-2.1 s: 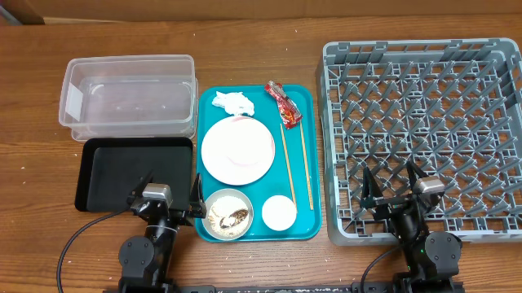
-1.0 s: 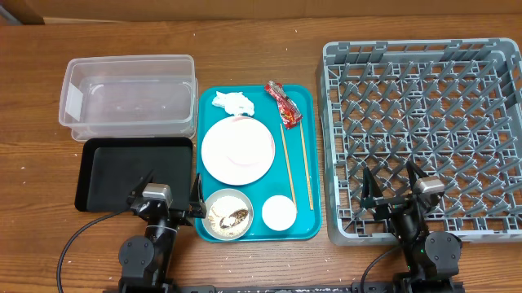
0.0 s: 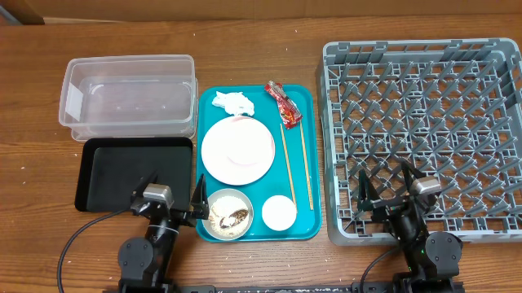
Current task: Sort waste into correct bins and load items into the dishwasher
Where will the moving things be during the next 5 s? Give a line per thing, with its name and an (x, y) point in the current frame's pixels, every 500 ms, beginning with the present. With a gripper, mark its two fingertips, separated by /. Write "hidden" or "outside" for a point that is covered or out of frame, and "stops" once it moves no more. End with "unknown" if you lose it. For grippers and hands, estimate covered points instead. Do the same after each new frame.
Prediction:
white cup: (279, 212) (279, 212) (279, 212) (278, 212) (276, 211) (278, 185) (282, 141) (284, 121) (326, 146) (376, 180) (357, 188)
robot's left gripper: (161, 168)/(202, 175) (162, 157)/(206, 166) (217, 132)/(250, 140) (253, 209)/(290, 223) (264, 209)/(269, 211) (262, 141)/(262, 141) (273, 120)/(273, 120) (274, 119)/(275, 118) (255, 134)/(275, 130) stops
robot's right gripper: (363, 172)/(404, 163) (364, 178)/(407, 162) (367, 132)/(412, 130) (360, 97)/(402, 104) (360, 108)/(400, 117) (356, 120)/(387, 126) (297, 127)/(318, 108) (282, 139)/(292, 125) (357, 154)/(380, 153) (371, 190)/(397, 198) (352, 186)/(393, 199)

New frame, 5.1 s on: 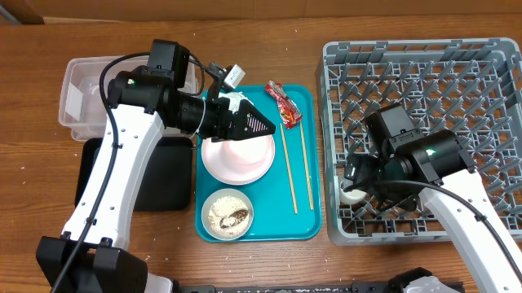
grey bowl: (228, 214) (228, 214) (228, 214) (228, 214) (228, 211) (216, 200) (180, 179) (154, 161) (145, 159) (143, 158) (159, 152)
white rice: (227, 216) (227, 216) (227, 216) (227, 216) (227, 214) (216, 205) (176, 187) (146, 175) (140, 182) (135, 183) (133, 181)
brown food scrap: (234, 218) (234, 218) (234, 218) (234, 218) (233, 217) (222, 208) (180, 189) (147, 178) (127, 188) (98, 195) (98, 195)
robot's left gripper: (253, 132)/(274, 129) (235, 190)/(275, 198) (238, 207)/(261, 210) (240, 202)/(257, 204) (251, 207)/(255, 208) (245, 216)/(245, 216) (201, 172)/(201, 172) (165, 154)/(165, 154) (136, 154)/(136, 154) (138, 153)/(138, 153) (162, 147)/(162, 147)
robot's right gripper: (351, 185)/(393, 197) (351, 123)/(389, 138) (376, 116)/(412, 138) (374, 117)/(413, 140) (373, 117)/(413, 140) stops

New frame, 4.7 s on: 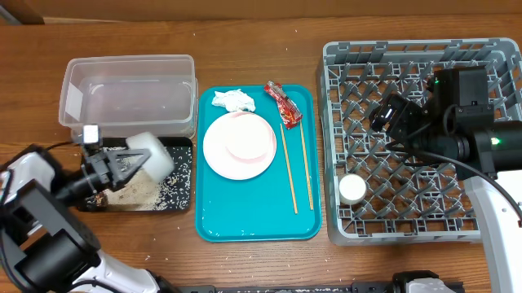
grey bowl: (152, 156) (163, 149) (218, 160) (242, 186) (262, 208) stops
red wrapper: (284, 104) (284, 104) (284, 104) (284, 104) (284, 104) hidden hidden hidden (246, 98) (176, 96) (158, 97)
robot's left gripper: (151, 152)/(151, 152) (163, 145)/(163, 145) (224, 166)/(224, 166) (260, 203)/(260, 203) (253, 207)/(268, 213) (255, 89)/(287, 98) (274, 96)/(300, 98) (286, 111)/(286, 111) (259, 86)/(259, 86) (170, 86)/(181, 82) (199, 80)/(230, 77)
robot's right gripper: (374, 119)/(413, 142) (374, 122)/(413, 145) (374, 122)/(413, 146) (374, 123)/(413, 146) (374, 123)/(413, 146) (374, 121)/(413, 145) (372, 119)/(412, 143) (366, 125)/(404, 148) stops

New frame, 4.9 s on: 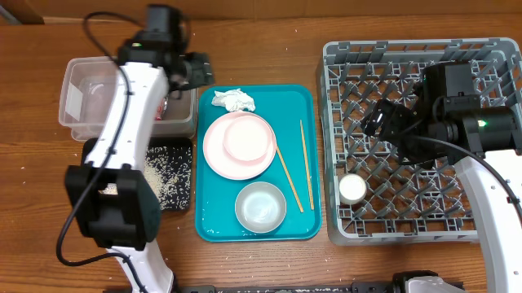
crumpled white napkin: (234, 101) (234, 101) (205, 88) (164, 81) (155, 108) hidden hidden (155, 108) stops
robot's left gripper: (184, 82)/(215, 76) (214, 103)/(238, 101) (228, 84)/(228, 84) (146, 76)/(154, 74) (117, 104)/(165, 92) (148, 127)/(206, 130) (124, 86)/(186, 91) (116, 152)/(167, 146) (121, 176)/(165, 166) (131, 177)/(172, 168) (131, 177)/(172, 168)

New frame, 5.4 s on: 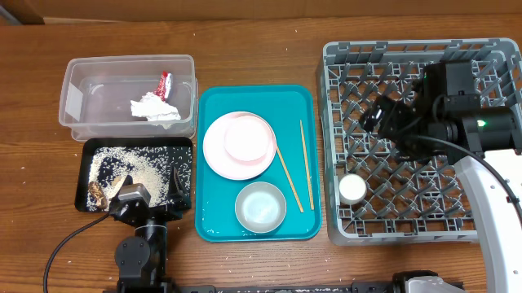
wooden chopstick: (286, 170) (286, 170) (286, 170) (286, 170) (286, 170) (295, 159) (318, 132) (341, 105) hidden hidden hidden
robot's right gripper: (361, 120)/(399, 141) (285, 156)/(323, 152) (262, 156)/(296, 150) (281, 167)/(300, 162) (282, 186)/(298, 177) (290, 185)/(296, 181) (292, 172)/(293, 171) (340, 115)/(341, 115) (340, 120)/(350, 120) (286, 146)/(303, 140) (297, 165)/(318, 156)

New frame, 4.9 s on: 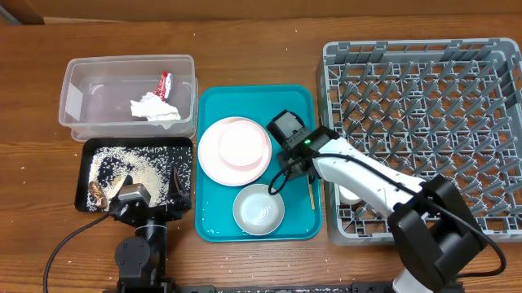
grey bowl: (259, 209) (259, 209) (259, 209) (259, 209) (259, 209) (259, 209) (259, 209) (259, 209) (261, 210) (272, 200) (294, 147)
robot's right gripper: (295, 166)/(316, 157) (299, 171)/(314, 164) (305, 171)/(306, 170) (324, 110)/(324, 109) (334, 129)/(346, 126) (262, 137)/(285, 134) (285, 187)/(305, 178) (281, 209)/(294, 198) (281, 204)/(290, 197) (288, 197)/(289, 197) (348, 127)/(348, 127)

